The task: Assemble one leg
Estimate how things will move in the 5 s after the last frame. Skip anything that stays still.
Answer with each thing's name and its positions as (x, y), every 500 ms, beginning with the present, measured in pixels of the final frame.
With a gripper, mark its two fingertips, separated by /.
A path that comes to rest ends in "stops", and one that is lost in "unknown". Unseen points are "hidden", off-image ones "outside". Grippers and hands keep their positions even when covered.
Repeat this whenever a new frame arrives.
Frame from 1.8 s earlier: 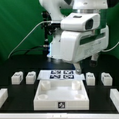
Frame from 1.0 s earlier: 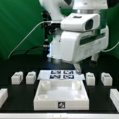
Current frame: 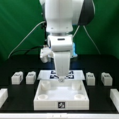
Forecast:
white square tabletop: (62, 94) (62, 94) (62, 95) (62, 96) (65, 98) (76, 100) (89, 103) stops
robot gripper: (62, 82)/(62, 74) (62, 90)/(61, 80) (61, 87)/(61, 83) (61, 86)/(61, 84) (63, 86)/(63, 85) (74, 89)/(73, 87) (86, 92)/(85, 89) (86, 93)/(85, 88) (85, 95)/(84, 87) (86, 95)/(83, 84) (89, 86)/(89, 77)

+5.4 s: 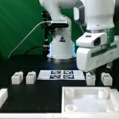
white table leg with tags: (107, 79) (107, 79) (107, 79) (107, 79) (107, 79) (107, 79) (109, 79) (110, 79) (110, 74) (109, 61) (111, 64)
robot gripper: (94, 80)/(108, 73) (96, 77)/(115, 73) (99, 75)/(118, 74) (96, 76)/(115, 76) (97, 78)/(116, 78) (100, 80)/(118, 80) (102, 80)/(117, 81) (104, 80)/(115, 80) (104, 74)/(114, 74) (103, 60)/(115, 59) (104, 63)/(116, 62)

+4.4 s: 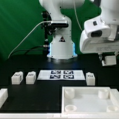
white table leg with tags: (109, 61) (111, 64) (112, 66) (114, 69) (115, 84) (113, 91) (113, 94) (113, 95) stops
robot gripper: (103, 59)/(114, 59) (104, 62)/(116, 62) (105, 65)/(117, 64) (106, 68)/(118, 67) (107, 83)/(118, 82) (105, 89)/(118, 88) (105, 92)/(118, 90) (106, 94)/(118, 93) (104, 94)/(118, 93) (101, 95)/(118, 93) (98, 96)/(118, 93)

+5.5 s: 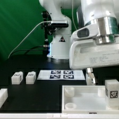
white table leg with tags: (112, 95) (112, 95) (114, 95) (114, 95) (114, 96) (113, 97) (114, 97) (114, 97) (114, 97) (113, 97) (115, 98)
robot gripper: (97, 83)/(118, 81) (99, 86)/(118, 83) (107, 89)/(118, 86) (109, 90)/(118, 89) (107, 90)/(118, 92) (106, 89)/(118, 96) (105, 89)/(116, 96) (104, 89)/(118, 95) (105, 91)/(118, 93) (104, 91)/(118, 93) (110, 89)/(117, 95)

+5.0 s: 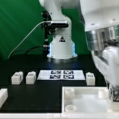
robot gripper: (110, 89)/(117, 95) (107, 88)/(118, 99) (104, 91)/(118, 94) (105, 93)/(118, 93) (108, 92)/(118, 96) (109, 91)/(118, 97) (108, 91)/(118, 100) (104, 92)/(118, 98) (105, 93)/(118, 97) (107, 93)/(118, 97) (110, 93)/(118, 99)

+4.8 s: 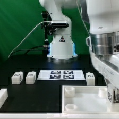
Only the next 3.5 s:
robot gripper: (109, 92)/(118, 98) (111, 94)/(116, 102) (106, 93)/(117, 99) (101, 92)/(118, 97) (104, 92)/(118, 97) (109, 92)/(118, 98) (112, 94)/(116, 100) (111, 91)/(115, 102)

